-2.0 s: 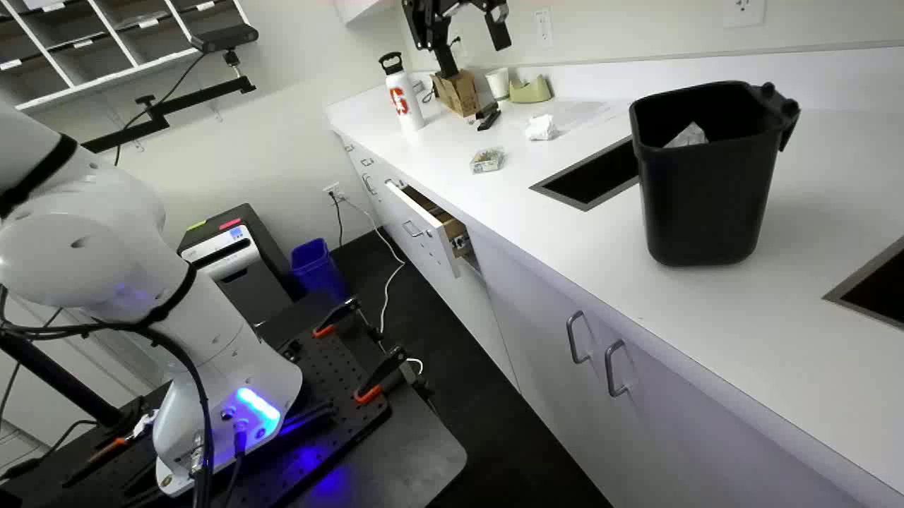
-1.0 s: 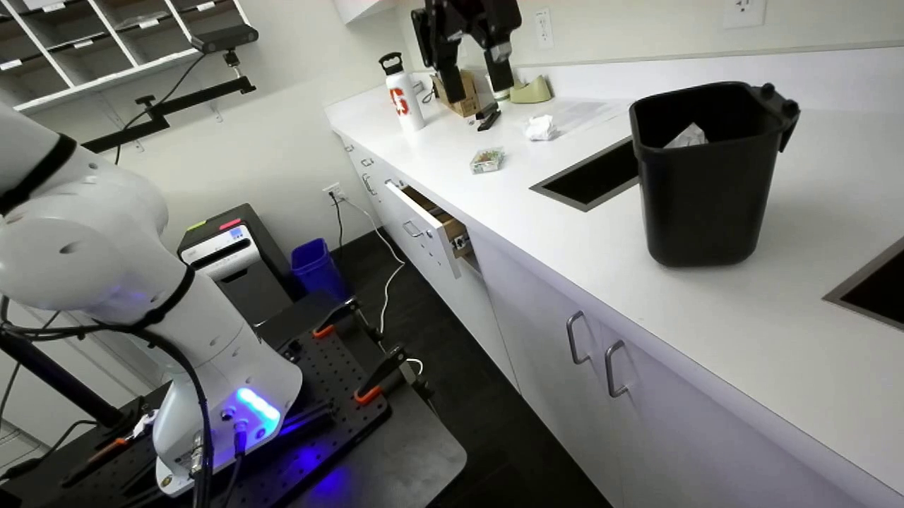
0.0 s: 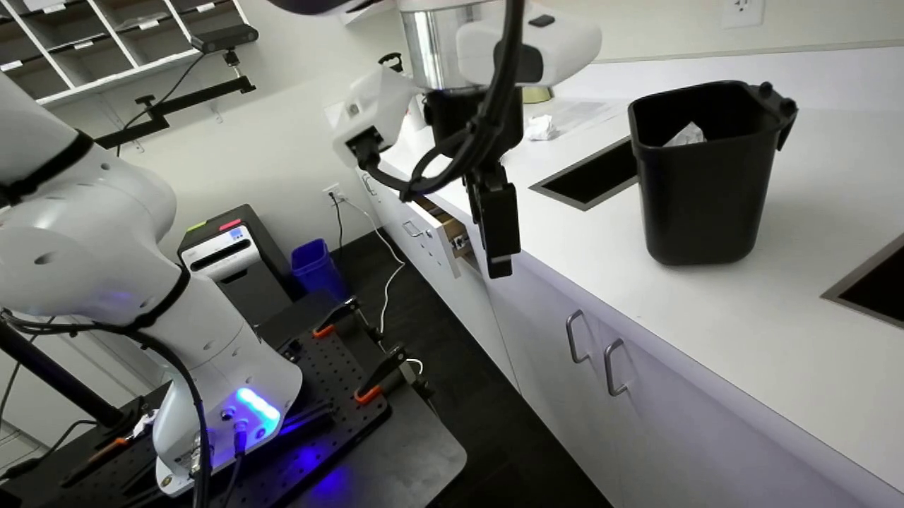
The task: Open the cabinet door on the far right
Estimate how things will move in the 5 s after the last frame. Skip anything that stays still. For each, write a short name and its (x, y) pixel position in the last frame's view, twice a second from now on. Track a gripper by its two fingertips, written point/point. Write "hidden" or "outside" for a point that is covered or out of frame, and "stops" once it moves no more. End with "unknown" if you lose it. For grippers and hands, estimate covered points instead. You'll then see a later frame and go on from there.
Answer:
gripper: (504, 272)/(485, 223) (487, 321)/(486, 255) (460, 406)/(486, 328) (479, 405)/(512, 341) (482, 409)/(518, 345) (504, 443)/(562, 398) (529, 417)/(592, 397) (527, 394)/(588, 379) (523, 391)/(585, 382) (536, 381)/(597, 378) (539, 380)/(602, 379)

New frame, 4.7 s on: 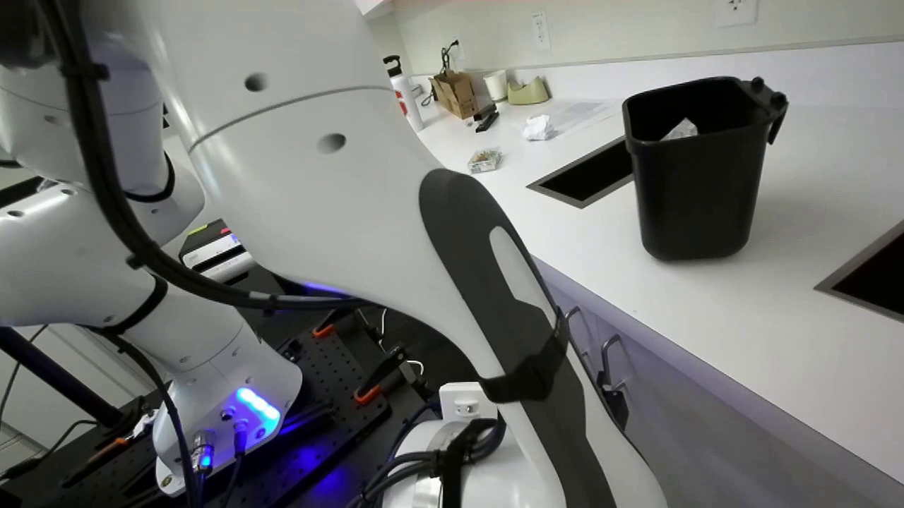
white cabinet door with metal handle: (709, 457) (709, 457) (709, 457) (709, 457) (709, 457) (700, 459) (658, 472) (616, 488) hidden hidden hidden
gripper: (536, 385)/(598, 382) (545, 374)/(609, 376) (556, 359)/(621, 366) (571, 351)/(618, 358) (599, 354)/(609, 356) (595, 364)/(601, 366) (558, 410)/(565, 412) (517, 503)/(524, 507) outside outside outside

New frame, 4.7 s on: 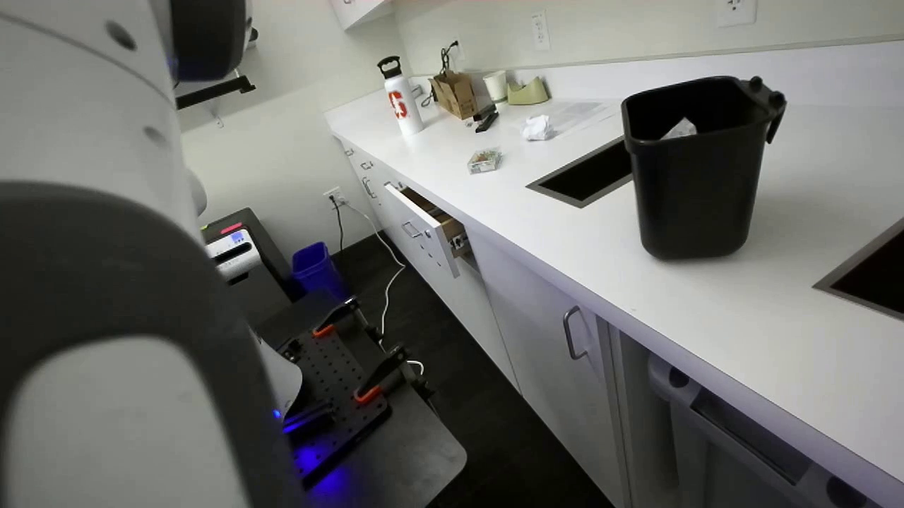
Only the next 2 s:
gripper: outside outside outside outside (282, 411)/(364, 322)

